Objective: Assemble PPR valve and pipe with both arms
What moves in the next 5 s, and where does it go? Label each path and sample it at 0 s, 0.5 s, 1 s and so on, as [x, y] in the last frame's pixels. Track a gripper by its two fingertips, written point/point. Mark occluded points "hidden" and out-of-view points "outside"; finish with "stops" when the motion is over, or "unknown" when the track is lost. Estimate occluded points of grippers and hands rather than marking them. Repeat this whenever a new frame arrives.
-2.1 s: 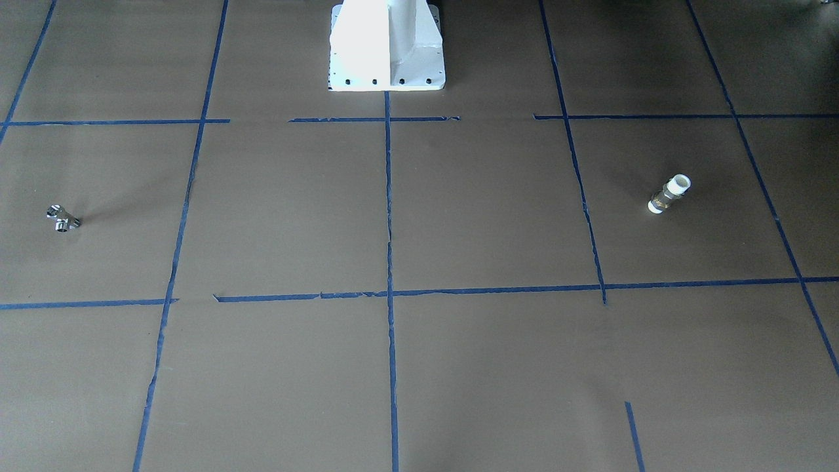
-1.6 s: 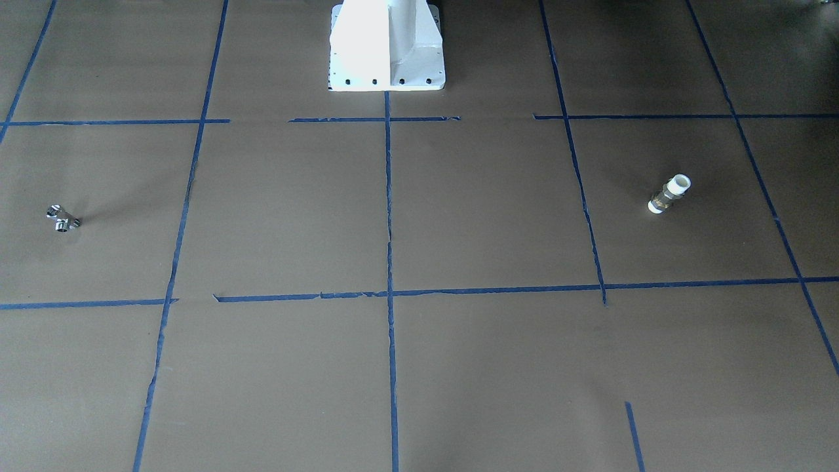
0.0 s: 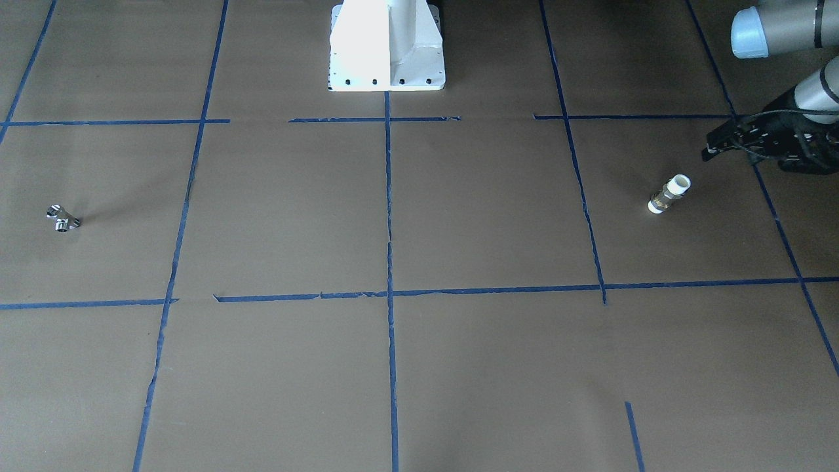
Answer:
white and brass PPR fitting: [669, 194] [669, 194] [669, 194] [669, 194] [667, 196] [648, 193] [567, 174] [469, 150] [414, 171] [394, 180] [387, 185]
robot's left gripper: [750, 161]/[707, 157] [700, 180]/[656, 179] [699, 185]/[656, 185] [694, 187]/[655, 186] [683, 191]/[662, 191] [673, 188]/[651, 187] [595, 173]/[573, 170] [482, 146]/[460, 143] [422, 168]/[400, 166] [400, 177]/[378, 177] [399, 182]/[378, 183]

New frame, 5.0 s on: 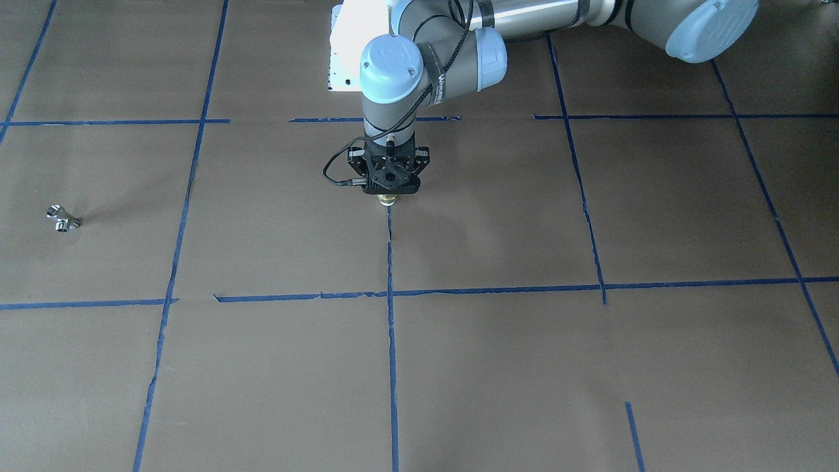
small chrome valve: [63, 219] [63, 219] [63, 219] [63, 219] [63, 219] [63, 219] [63, 219] [67, 217] [76, 213] [123, 205] [233, 187]
robot's left gripper: [399, 182]/[378, 183] [399, 184]/[378, 184] [406, 182]/[370, 182] [404, 170]/[359, 167] [412, 156]/[366, 149] [415, 155]/[368, 147] [416, 156]/[369, 148] [418, 157]/[372, 149] [422, 156]/[375, 148] [444, 147]/[396, 137] [509, 130]/[462, 121]
robot's right gripper: outside outside outside outside [32, 179]/outside [70, 201]/[20, 208] [77, 211]/[30, 217] [82, 212]/[37, 218] [74, 215]/[58, 218] [131, 197]/[116, 200] [309, 162]/[295, 163]

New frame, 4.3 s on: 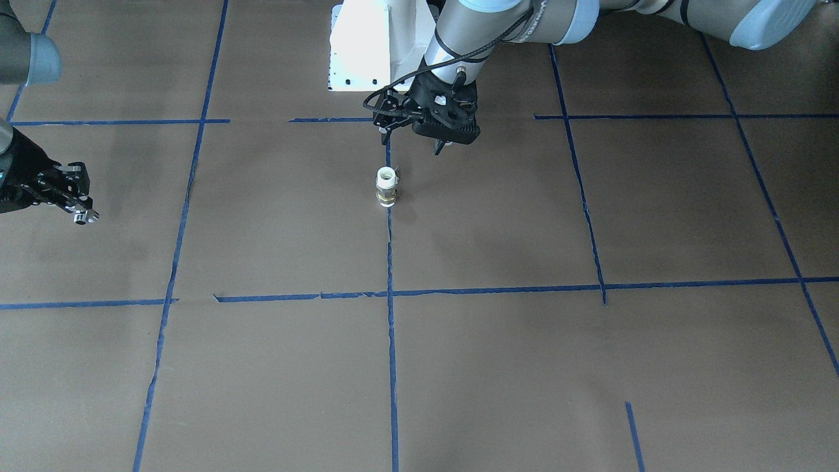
small chrome valve: [81, 211] [191, 194] [302, 177] [385, 164] stops
robot's left gripper: [433, 152]/[385, 143] [481, 136]/[434, 126] [543, 128]/[498, 122] [555, 129]/[510, 125] [555, 129]/[510, 125] [555, 128]/[510, 124] [555, 127]/[510, 123] [555, 124]/[509, 119] [556, 121]/[510, 116] [582, 126]/[536, 119] [667, 136]/[619, 122]
robot's right gripper: [92, 208]/[76, 211] [245, 173]/[231, 175] [379, 157]/[364, 156] [397, 162]/[382, 160] [396, 162]/[381, 160] [394, 164]/[379, 162] [393, 165]/[378, 163] [393, 168]/[378, 166] [405, 166]/[363, 161] [347, 148]/[301, 145] [183, 153]/[135, 153]

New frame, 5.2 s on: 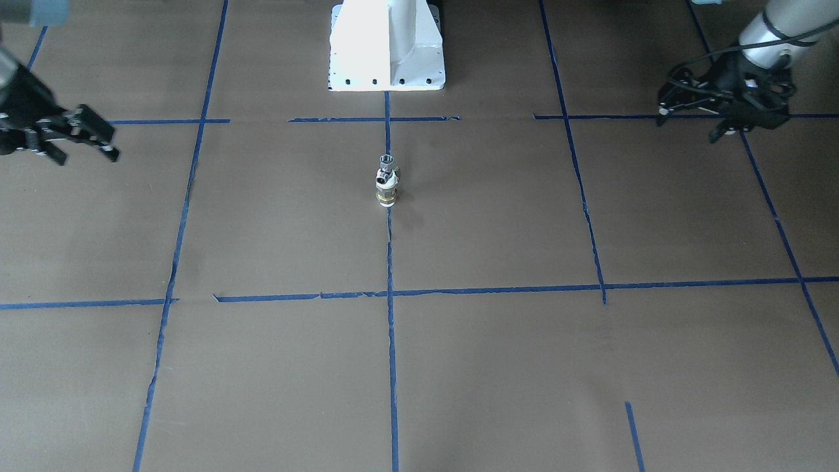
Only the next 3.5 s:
robot's left gripper: [706, 139]/[657, 125] [832, 158]/[780, 143] outside/[838, 131] outside outside outside outside outside
robot's right gripper: [119, 160]/[71, 163] outside outside outside outside stops

